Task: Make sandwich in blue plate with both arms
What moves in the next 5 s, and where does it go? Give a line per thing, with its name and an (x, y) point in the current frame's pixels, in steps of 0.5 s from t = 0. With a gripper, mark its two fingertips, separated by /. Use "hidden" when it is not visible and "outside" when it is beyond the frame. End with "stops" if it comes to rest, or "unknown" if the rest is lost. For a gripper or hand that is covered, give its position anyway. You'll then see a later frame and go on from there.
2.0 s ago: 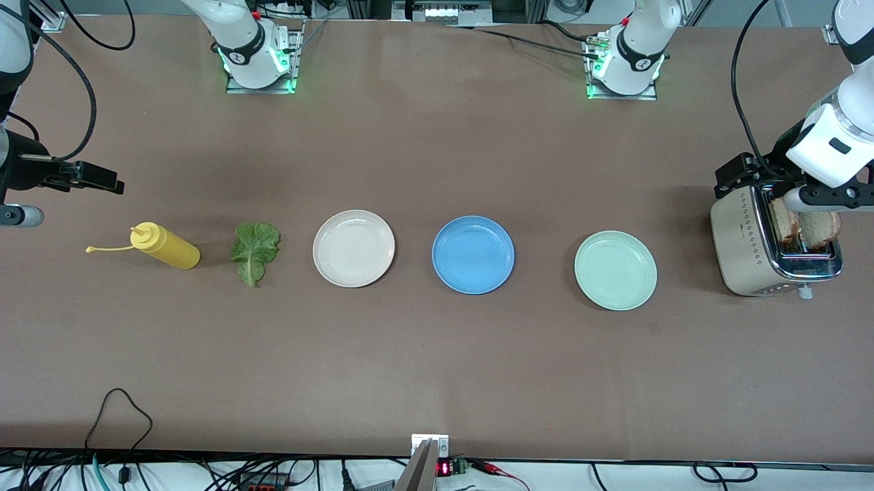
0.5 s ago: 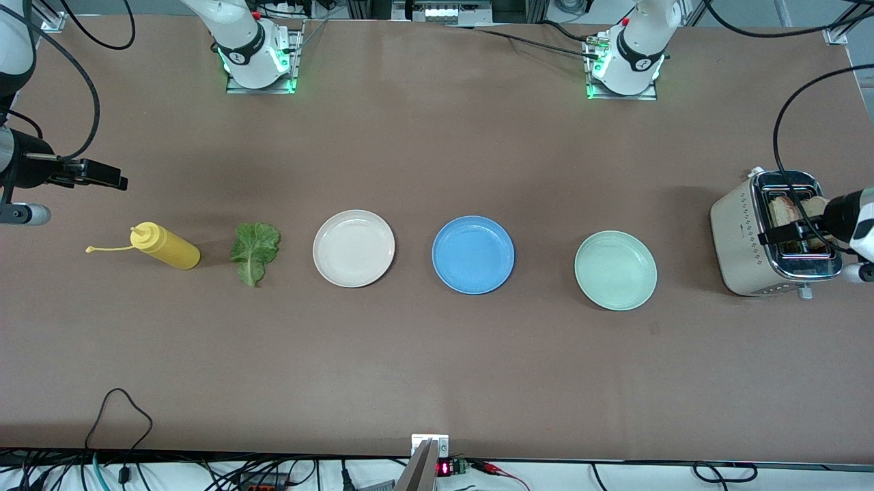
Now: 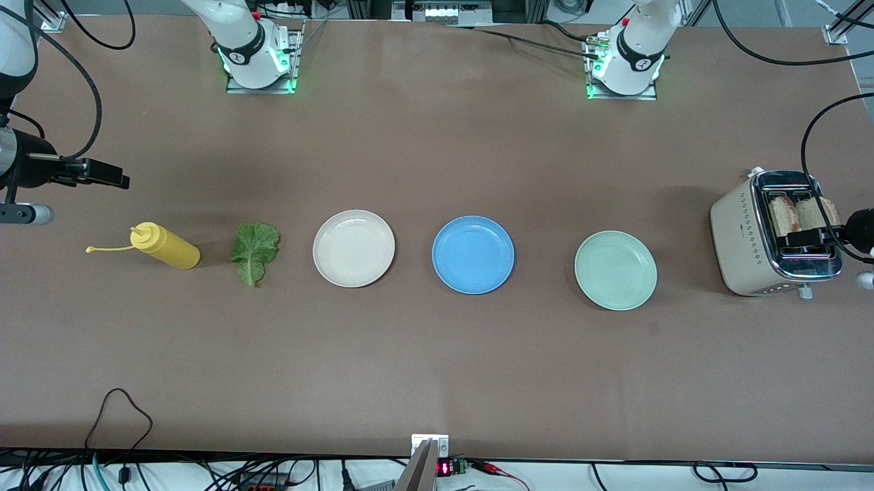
slice of bread: (784, 220) (784, 220) (784, 220) (792, 207) (803, 191) (715, 195) (604, 216) (518, 242) (472, 250) (458, 244) (466, 249)
robot's left gripper: (781, 243)/(820, 239) (769, 236)/(806, 235) (770, 227)/(801, 225) (779, 222)/(783, 222) (813, 192)/(817, 192) (736, 186)/(741, 187) (582, 213)/(587, 214) (493, 241)/(497, 241) (471, 249)/(474, 249) (459, 239)/(462, 239) (470, 251)/(486, 251)
robot's right gripper: (77, 181)/(126, 183) (78, 181)/(126, 183) (79, 181)/(127, 183) (80, 181)/(128, 183) (80, 181)/(128, 183) (80, 181)/(128, 183) (76, 181)/(124, 184) (76, 181)/(123, 185) (78, 183)/(125, 187) (93, 194)/(138, 196) (112, 216)/(155, 218)

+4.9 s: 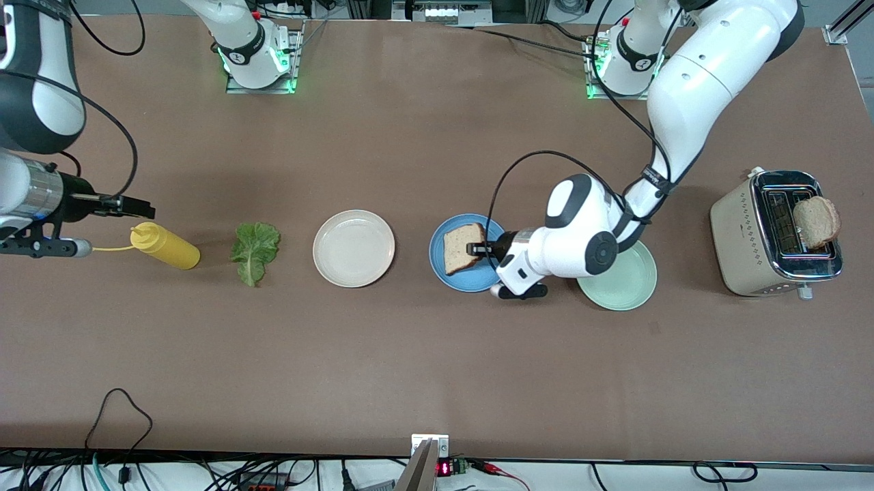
green lettuce leaf: (254, 251) (254, 251) (254, 251) (257, 250) (259, 249) (262, 248) (244, 224) (304, 206) (390, 218) (452, 235) (462, 239)
robot's left gripper: (467, 248)/(478, 248) (488, 253)/(520, 254) (552, 255)/(592, 258) (616, 269)/(661, 269) (700, 262)/(753, 252) (759, 238)/(812, 235) (753, 215)/(807, 213) (748, 214)/(801, 212) (746, 214)/(798, 211) (738, 215)/(790, 214) (746, 205)/(799, 204)
robot's right gripper: (106, 211)/(150, 214) (144, 225)/(184, 233) (203, 245)/(240, 250) (226, 266)/(262, 268) (238, 268)/(263, 269) (248, 271)/(250, 271) (223, 253)/(225, 253) (276, 227)/(278, 228) (363, 230)/(364, 231) (428, 244)/(429, 246) (449, 248)/(452, 254)

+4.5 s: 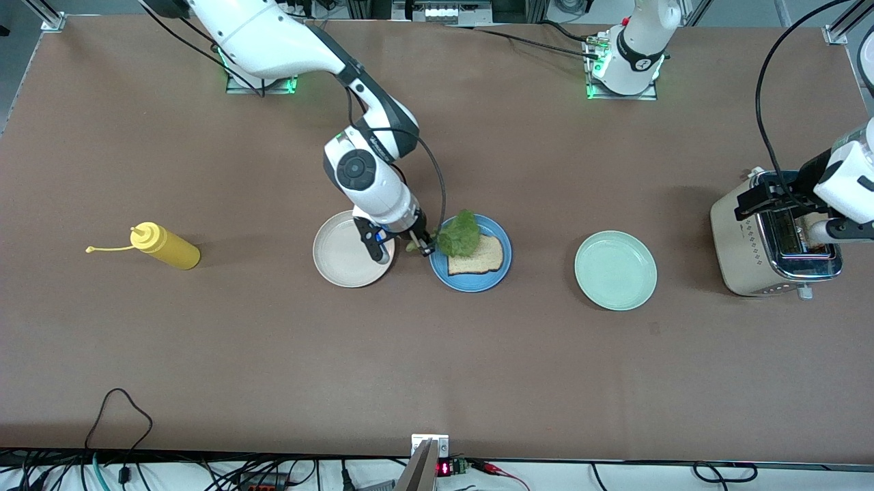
green lettuce leaf: (455, 236) (462, 240) (470, 243) stops
robot's right gripper: (429, 245)/(430, 246) (449, 247)/(452, 255) (444, 235)/(457, 263) (341, 215)/(367, 243) (192, 197)/(228, 211) (131, 202)/(170, 204) (81, 201)/(120, 187) (77, 211)/(110, 186) (98, 234)/(123, 204) (118, 246)/(138, 212) (130, 251)/(148, 217)

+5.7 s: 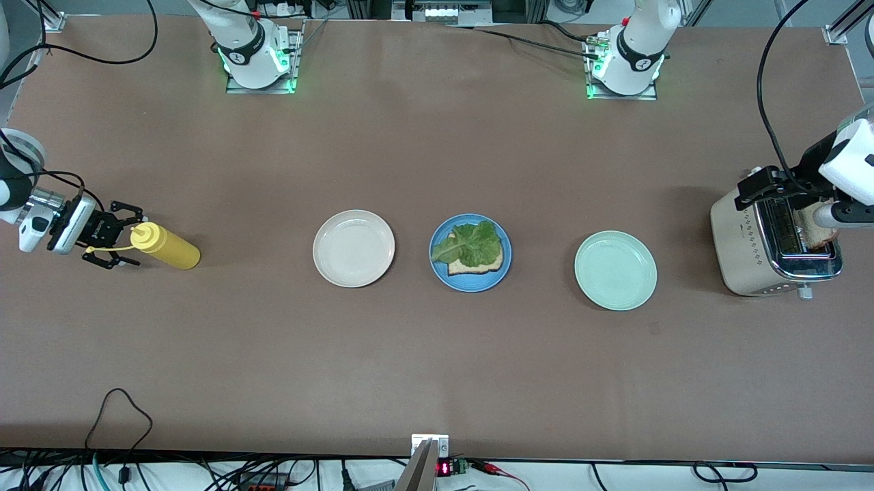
robot's left gripper: (738, 206)/(792, 206) (739, 207)/(793, 207) (740, 208)/(793, 208) (740, 209)/(794, 208) (742, 210)/(796, 209) (744, 212)/(798, 212) (745, 214)/(799, 213) (746, 215)/(800, 215) (747, 215)/(801, 215) (749, 215)/(804, 215) (757, 215)/(811, 213)
robot's right gripper: (139, 262)/(156, 229) (140, 264)/(157, 230) (143, 260)/(159, 226) (147, 259)/(163, 225) (152, 259)/(168, 225) (159, 260)/(174, 227) (163, 262)/(178, 228) (170, 260)/(180, 236) (169, 264)/(179, 242) (155, 272)/(166, 251) (166, 269)/(178, 245)

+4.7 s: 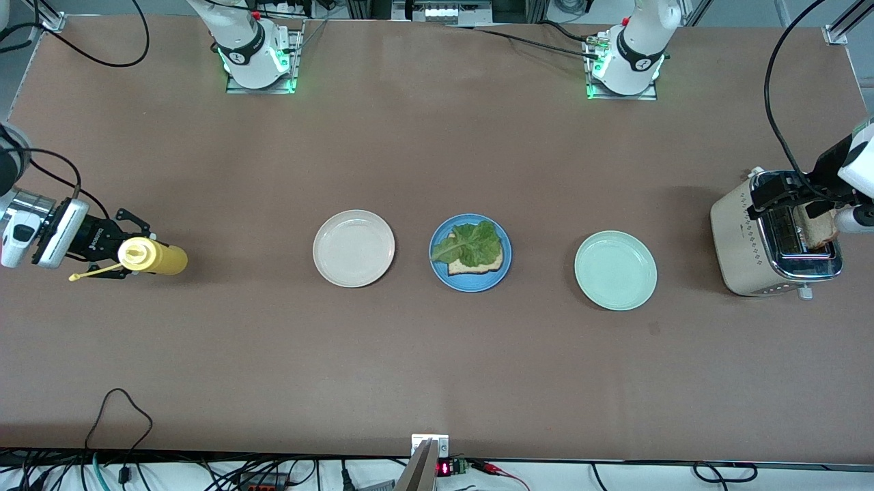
yellow mustard bottle: (153, 256) (209, 248) (292, 228) (348, 204) (386, 197) (413, 199) (407, 208) (345, 212) (250, 210) (191, 210) (191, 218)
robot's left gripper: (751, 215)/(805, 214) (762, 216)/(816, 213) (766, 215)/(819, 212) (764, 216)/(817, 214) (754, 222)/(806, 219) (737, 204)/(789, 203) (731, 199)/(783, 199) (735, 199)/(788, 199) (765, 214)/(815, 209) (829, 234)/(873, 227) (834, 234)/outside
robot's right gripper: (157, 271)/(168, 248) (194, 263)/(207, 239) (272, 237)/(288, 215) (331, 215)/(345, 196) (386, 200)/(394, 182) (405, 212)/(412, 195) (404, 222)/(411, 205) (325, 229)/(336, 207) (241, 229)/(248, 204) (193, 227)/(197, 205) (196, 232)/(200, 212)

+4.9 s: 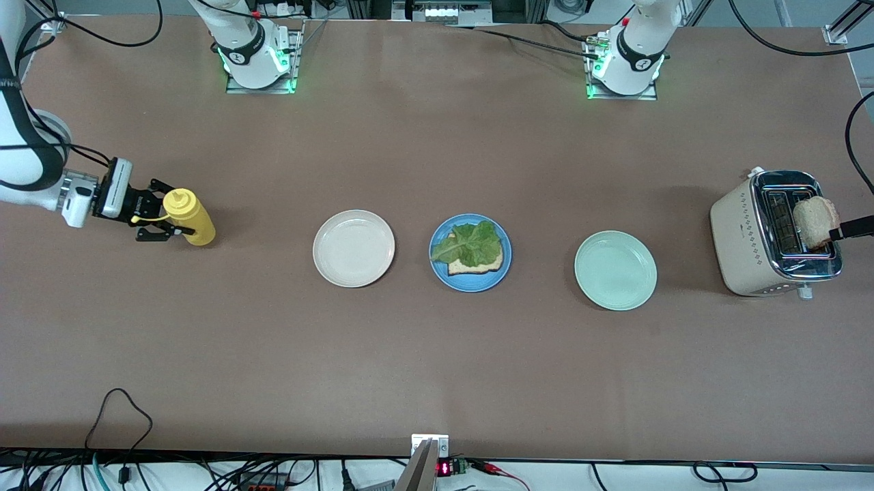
slice of bread: (815, 221) (815, 221) (815, 221) (832, 211) (804, 209) (695, 221) (583, 232) (489, 240) (461, 243) (460, 243) (469, 254)
robot's left gripper: (834, 236)/outside (820, 231)/(859, 230) (806, 220)/(829, 220) (823, 210)/(828, 210) outside (730, 199)/(735, 200) (593, 224)/(596, 225) (491, 232)/(494, 233) (467, 233)/(470, 233) (471, 236)/(474, 237) (478, 246)/(496, 249)
robot's right gripper: (193, 231)/(197, 211) (201, 236)/(205, 216) (199, 238)/(204, 219) (186, 244)/(196, 211) (160, 234)/(172, 202) (97, 217)/(110, 180) (72, 203)/(84, 156) (108, 195)/(134, 152) (102, 175)/(148, 150) (83, 154)/(136, 147) (82, 158)/(135, 155)

